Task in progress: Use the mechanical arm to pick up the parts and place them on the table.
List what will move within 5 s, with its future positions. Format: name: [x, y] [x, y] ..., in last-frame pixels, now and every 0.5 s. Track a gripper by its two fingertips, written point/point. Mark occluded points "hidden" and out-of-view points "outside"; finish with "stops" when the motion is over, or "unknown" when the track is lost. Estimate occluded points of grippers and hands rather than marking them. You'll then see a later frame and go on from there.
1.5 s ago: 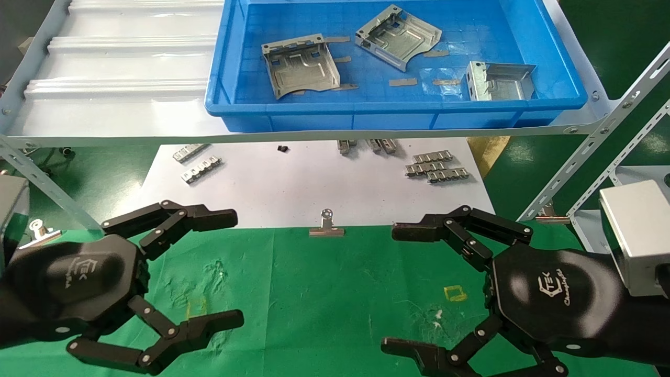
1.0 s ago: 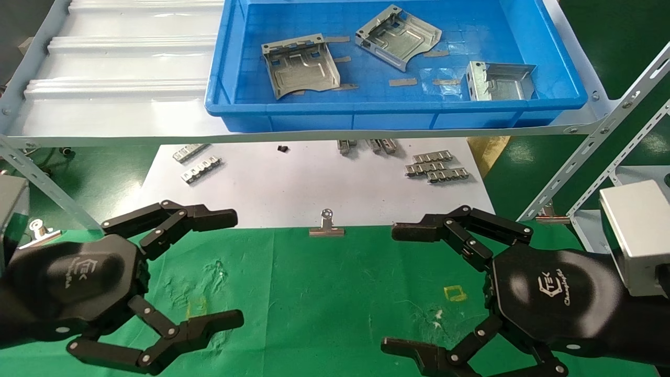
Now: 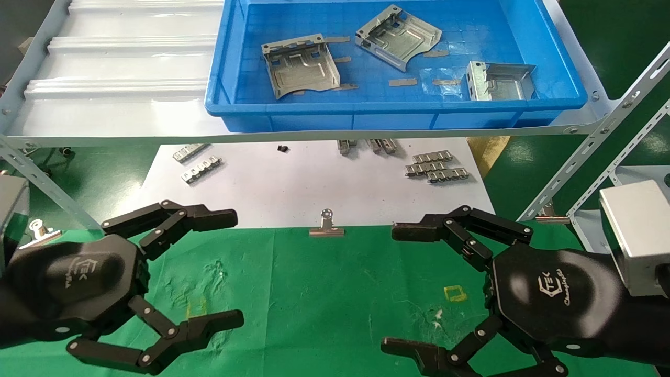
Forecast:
robot's left gripper: [224, 266]/[219, 188] [224, 266]/[219, 188] [224, 266]/[219, 188] [226, 263]/[221, 190] [235, 248]/[230, 199] [240, 231]/[238, 212] [240, 223]/[239, 219] [240, 223]/[239, 219] [240, 224]/[239, 218] [239, 234]/[236, 209] [232, 254]/[227, 195]
robot's right gripper: [407, 345]/[410, 253] [407, 345]/[410, 253] [407, 345]/[410, 253] [407, 345]/[410, 253] [407, 345]/[410, 253] [406, 339]/[410, 248] [371, 170]/[394, 115] [355, 59]/[386, 24] [375, 63]/[406, 32] [381, 67]/[409, 42] [384, 66]/[402, 53]

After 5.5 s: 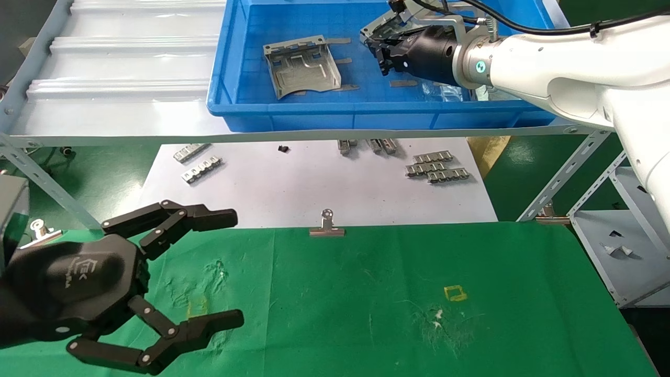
stamped metal bracket: [402, 35] [394, 4] [376, 7] [393, 77] [416, 158] [435, 223] [443, 245] [452, 267] [458, 274] stops
robot's right gripper: [385, 64]/[390, 61] [379, 29]/[381, 28] [365, 32]/[367, 30] [377, 102]/[377, 99] [411, 181]/[411, 177] [451, 277]/[451, 274] [465, 310]/[464, 307] [467, 323]/[466, 320] [465, 322]/[465, 320] [473, 317]/[472, 314] [439, 291]/[437, 274]

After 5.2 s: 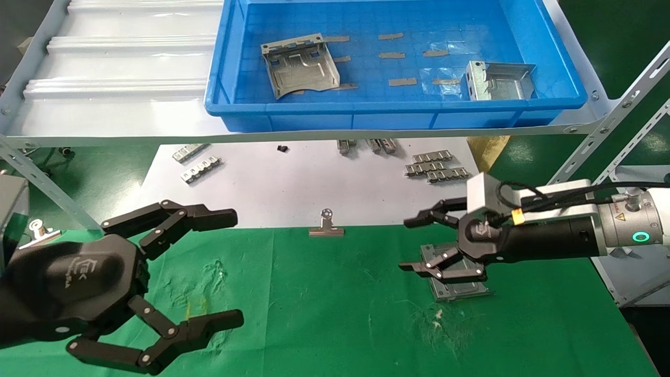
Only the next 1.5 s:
robot's right gripper: [421, 278]/[421, 255] [405, 269]/[409, 227] [391, 282]/[397, 231] [384, 291]/[390, 234]

